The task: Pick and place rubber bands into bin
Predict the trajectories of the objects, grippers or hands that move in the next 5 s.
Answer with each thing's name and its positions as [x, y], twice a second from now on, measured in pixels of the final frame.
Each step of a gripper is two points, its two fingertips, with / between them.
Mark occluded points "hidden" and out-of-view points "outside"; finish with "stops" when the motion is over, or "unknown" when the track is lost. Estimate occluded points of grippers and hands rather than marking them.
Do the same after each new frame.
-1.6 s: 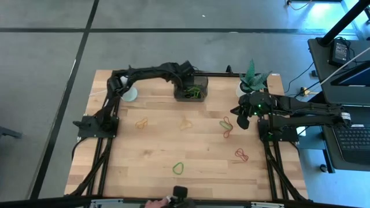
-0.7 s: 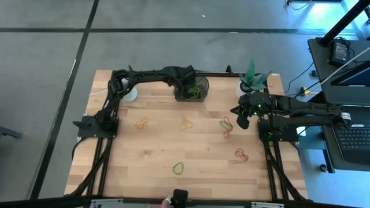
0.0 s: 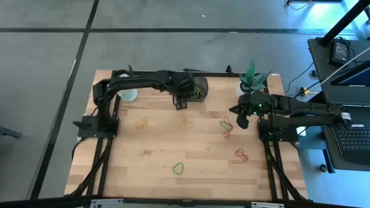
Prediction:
green rubber band: [225, 125] [225, 125] [225, 125] [225, 125] hidden hidden hidden hidden hidden [196, 93] [196, 93]
robot's left gripper: [185, 95]/[185, 95] [174, 121]/[174, 121] [161, 125]/[161, 125] [152, 124]/[152, 124] [150, 125]/[150, 125] [150, 124]/[150, 124] [150, 124]/[150, 124] [152, 123]/[152, 123] [147, 115]/[147, 115] [141, 114]/[141, 114] [141, 114]/[141, 114]
robot's right gripper: [229, 111]/[229, 110] [220, 110]/[220, 110] [223, 116]/[224, 115] [222, 122]/[224, 119] [224, 125]/[224, 122] [222, 121]/[222, 120] [212, 103]/[212, 103] [192, 80]/[192, 80] [191, 88]/[191, 88] [192, 90]/[193, 89] [192, 91]/[194, 88]

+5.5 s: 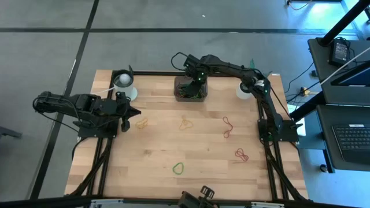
robot's left gripper: [141, 112]/[141, 113] [142, 110]/[142, 111] [144, 113]/[144, 114] [144, 113]/[146, 117] [140, 116]/[144, 123] [141, 121]/[145, 128] [142, 126]/[144, 128] [152, 126]/[152, 126] [160, 110]/[160, 110] [169, 86]/[169, 86] [187, 77]/[187, 77]
robot's right gripper: [195, 88]/[197, 85] [193, 87]/[195, 85] [205, 88]/[206, 88] [223, 117]/[223, 116] [227, 119]/[227, 119] [227, 119]/[227, 119] [227, 120]/[227, 119] [227, 119]/[227, 119] [225, 118]/[225, 118] [225, 118]/[226, 118] [226, 110]/[226, 109]

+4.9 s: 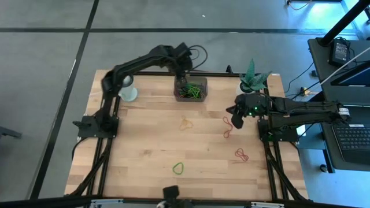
robot's left gripper: [184, 77]/[184, 77] [189, 86]/[189, 86] [189, 90]/[189, 91] [188, 86]/[189, 90] [186, 83]/[187, 87] [193, 99]/[193, 99] [186, 112]/[186, 112] [161, 113]/[161, 113] [148, 113]/[148, 113] [147, 116]/[147, 116] [147, 118]/[147, 118]
robot's right gripper: [226, 111]/[226, 111] [227, 108]/[227, 107] [227, 107]/[227, 107] [227, 107]/[227, 107] [227, 107]/[227, 107] [227, 108]/[228, 107] [227, 108]/[228, 107] [225, 108]/[225, 108] [227, 131]/[228, 131] [238, 151]/[241, 148] [243, 162]/[248, 156]

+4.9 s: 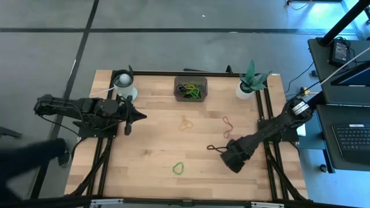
robot's left gripper: [147, 117]/[147, 117] [147, 118]/[147, 118] [147, 118]/[147, 118] [147, 119]/[147, 119] [147, 119]/[147, 119] [147, 116]/[147, 116] [147, 115]/[147, 115] [147, 115]/[147, 115] [147, 115]/[147, 115] [147, 117]/[147, 117] [146, 125]/[146, 125]
robot's right gripper: [242, 162]/[247, 156] [242, 164]/[246, 158] [244, 160]/[244, 160] [231, 162]/[231, 162] [206, 139]/[206, 139] [191, 95]/[191, 95] [192, 86]/[192, 86] [195, 93]/[195, 93] [193, 91]/[194, 88] [195, 87]/[197, 83] [193, 89]/[194, 87]

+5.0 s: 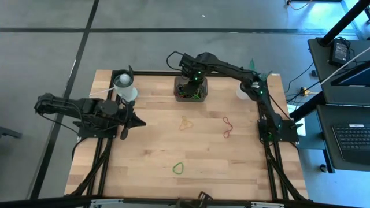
robot's left gripper: [146, 125]/[146, 125] [151, 128]/[151, 128] [169, 133]/[169, 133] [182, 148]/[182, 148] [182, 157]/[182, 162] [182, 162]/[181, 167] [182, 166]/[182, 166] [177, 154]/[177, 154] [178, 106]/[178, 106] [179, 83]/[179, 83] [184, 85]/[184, 85]
robot's right gripper: [193, 89]/[194, 87] [201, 96]/[201, 96] [223, 125]/[223, 125] [230, 132]/[230, 131] [230, 132]/[230, 132] [229, 132]/[229, 131] [228, 132]/[228, 131] [226, 129]/[226, 129] [221, 125]/[221, 124] [213, 122]/[213, 122] [210, 119]/[211, 119]

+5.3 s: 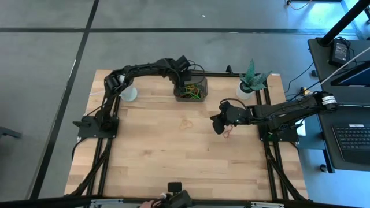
red rubber band: [228, 127] [228, 127] [228, 127] [228, 127] [228, 127] [228, 127] hidden [221, 105] hidden hidden hidden
robot's left gripper: [184, 85]/[184, 86] [183, 83]/[184, 88] [184, 77]/[185, 83] [184, 84]/[185, 88] [178, 95]/[180, 99] [171, 117]/[173, 120] [171, 119]/[173, 122] [170, 114]/[172, 118] [170, 111]/[172, 115] [160, 114]/[161, 117] [152, 108]/[153, 110]
robot's right gripper: [210, 119]/[210, 118] [210, 117]/[211, 116] [213, 114]/[213, 114] [229, 113]/[229, 113] [228, 117]/[231, 114] [232, 126]/[236, 122] [232, 128]/[234, 126] [231, 120]/[231, 120] [211, 90]/[211, 90] [192, 83]/[192, 83] [194, 88]/[194, 88]

